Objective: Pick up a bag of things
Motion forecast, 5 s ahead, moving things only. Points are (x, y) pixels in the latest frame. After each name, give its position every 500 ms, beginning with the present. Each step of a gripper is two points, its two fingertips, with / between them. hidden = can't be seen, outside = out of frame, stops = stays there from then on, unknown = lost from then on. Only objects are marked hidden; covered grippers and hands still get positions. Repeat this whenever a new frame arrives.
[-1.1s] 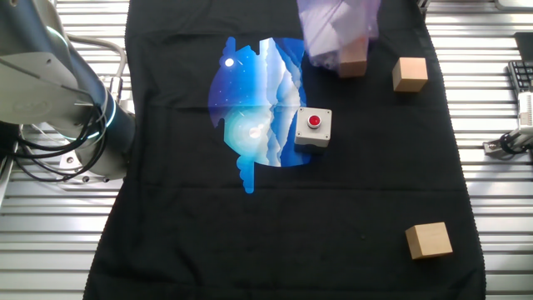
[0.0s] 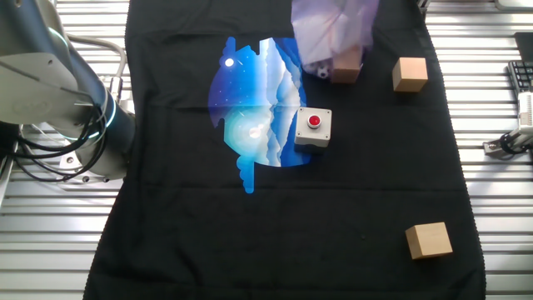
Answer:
gripper: outside outside (354, 6)/(354, 6) (350, 16)/(350, 16) (350, 15)/(350, 16) (348, 10)/(352, 22) outside/(358, 26) outside/(372, 18) outside/(379, 26) (358, 1)/(369, 33) (358, 3)/(368, 32)

